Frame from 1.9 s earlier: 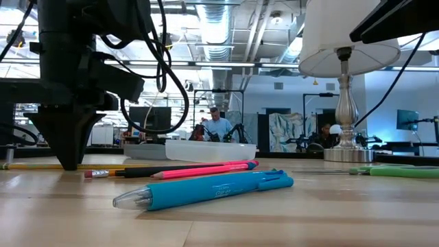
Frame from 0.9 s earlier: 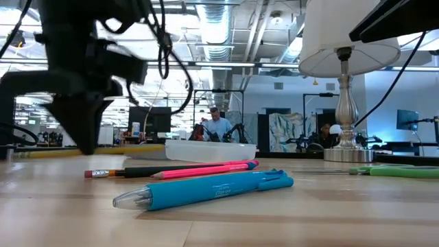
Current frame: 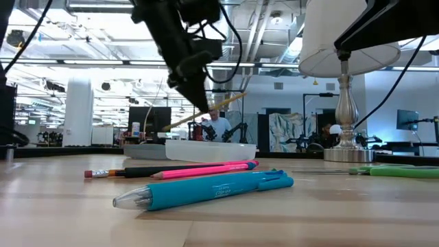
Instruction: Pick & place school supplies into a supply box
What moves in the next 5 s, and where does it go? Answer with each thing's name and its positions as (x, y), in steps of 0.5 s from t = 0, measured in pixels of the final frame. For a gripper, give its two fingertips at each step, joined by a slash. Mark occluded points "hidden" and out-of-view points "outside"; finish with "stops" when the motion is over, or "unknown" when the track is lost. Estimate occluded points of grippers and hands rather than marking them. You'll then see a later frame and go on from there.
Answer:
yellow pencil: (204, 112) (209, 119) (214, 127) hidden hidden hidden hidden hidden hidden hidden hidden
teal pen: (203, 189) (203, 189) (203, 189) (203, 189) (203, 189) (203, 189) (203, 189) (203, 189) (203, 189) (203, 189) (213, 186)
robot's left gripper: (206, 112)/(206, 112) (215, 110)/(216, 110) (216, 128)/(217, 128) (212, 130)/(215, 130) (207, 128)/(210, 128) (190, 102)/(188, 102) (145, 104)/(142, 107) (131, 106)/(129, 110) (132, 105)/(130, 109) (131, 105)/(129, 109) (126, 107)/(124, 111)
robot's right gripper: (343, 49)/(336, 47) (345, 54)/(338, 51) (344, 55)/(338, 52) (345, 58)/(339, 54) (346, 67)/(340, 65) (331, 109)/(321, 105) (306, 101)/(286, 100) (260, 138)/(238, 133) (250, 148)/(228, 143) (237, 196)/(215, 187) (241, 207)/(234, 205)

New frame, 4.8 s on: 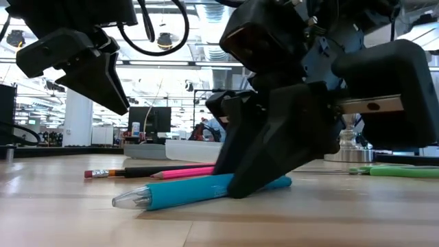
teal pen: (203, 189) (240, 181) (298, 174) (305, 170) (298, 166) (291, 163) (269, 136) (246, 116) (229, 113) (223, 116) hidden
robot's left gripper: (128, 106)/(125, 111) (126, 106)/(124, 111) (121, 107)/(118, 112) (121, 107)/(118, 111) (121, 107)/(118, 111) (121, 106)/(119, 111) (122, 106)/(119, 111) (119, 106)/(116, 112) stops
robot's right gripper: (235, 201)/(220, 195) (255, 204)/(248, 201) (311, 181)/(306, 180) (317, 180)/(311, 178) (311, 173)/(308, 172) (296, 167)/(293, 165) (282, 148)/(280, 146) (247, 115)/(245, 112) (227, 117)/(226, 115) (223, 119)/(222, 117) (222, 121)/(220, 116)

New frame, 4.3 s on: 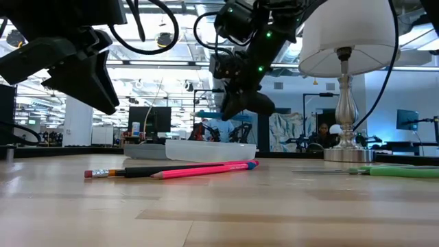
robot's left gripper: (117, 105)/(113, 111) (118, 104)/(114, 110) (118, 104)/(115, 110) (126, 100)/(123, 106) (149, 101)/(146, 105) (188, 88)/(188, 91) (222, 113)/(224, 113) (232, 149)/(235, 151) (230, 161)/(233, 163) (219, 167)/(221, 171) (205, 175)/(205, 176)
robot's right gripper: (224, 118)/(222, 116) (220, 119)/(219, 117) (222, 121)/(219, 115) (213, 84)/(210, 80) (255, 59)/(248, 58) (300, 89)/(293, 87) (313, 101)/(309, 99) (325, 96)/(319, 93) stops

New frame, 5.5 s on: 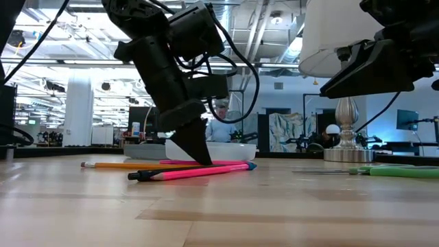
pink pen: (204, 163) (200, 163) (197, 163) (193, 162) (190, 162) (187, 156) (194, 138) (204, 111) (212, 107) (217, 123) (219, 132)
robot's left gripper: (191, 182)/(191, 184) (184, 184)/(184, 186) (186, 179)/(185, 181) (185, 173)/(185, 175) (189, 166)/(189, 168) (190, 159)/(189, 162) (196, 146)/(195, 149) (205, 101)/(206, 104) (217, 108)/(219, 109) (217, 113)/(219, 114) (215, 113)/(220, 114)
robot's right gripper: (327, 96)/(322, 93) (327, 97)/(322, 94) (328, 97)/(322, 94) (329, 100)/(324, 97) (329, 100)/(324, 97) (329, 100)/(324, 97) (329, 100)/(324, 97) (329, 100)/(324, 97) (329, 100)/(324, 97) (334, 112)/(328, 109) (333, 110)/(328, 107)

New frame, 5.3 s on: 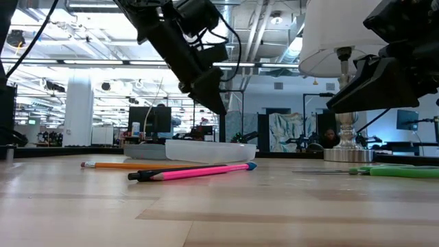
green-handled scissors: (374, 171) (374, 171) (374, 171) (374, 171) (374, 171) (374, 171) (372, 171) (368, 171) (362, 170) (352, 165) (325, 144)
robot's left gripper: (220, 112)/(224, 114) (201, 115)/(199, 118) (187, 103)/(184, 108) (187, 102)/(185, 107) (186, 103)/(185, 107) (186, 103)/(184, 108) (180, 106)/(178, 111) (152, 131)/(149, 137) (149, 130)/(145, 137) (149, 130)/(145, 137) (140, 130)/(135, 137)
robot's right gripper: (333, 110)/(328, 107) (338, 115)/(329, 113) (385, 149)/(372, 144) (414, 145)/(400, 141) (412, 162)/(396, 158) (413, 166)/(397, 162) (422, 185)/(408, 180) (405, 179)/(395, 176) (397, 178)/(386, 175) (387, 175)/(379, 172) (363, 154)/(356, 151)

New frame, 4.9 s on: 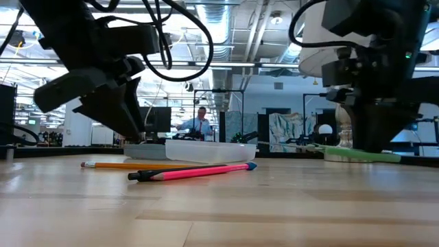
green-handled scissors: (333, 151) (295, 114) (252, 96) (232, 99) (228, 114) (223, 130) (220, 139) (219, 145) stops
robot's left gripper: (144, 130)/(139, 137) (127, 126)/(122, 134) (114, 121)/(108, 129) (112, 117)/(106, 125) (111, 116)/(106, 124) (111, 116)/(106, 124) (111, 116)/(106, 124) (110, 116)/(105, 124) (110, 117)/(105, 124) (108, 120)/(101, 129) (142, 134)/(134, 141)
robot's right gripper: (367, 158)/(360, 155) (323, 123)/(318, 120) (273, 104)/(270, 101) (249, 116)/(246, 112) (241, 131)/(238, 126) (236, 130)/(233, 125) (239, 134)/(232, 122) (232, 132)/(226, 121) (229, 123)/(224, 114) (232, 103)/(227, 95) (282, 85)/(273, 84)

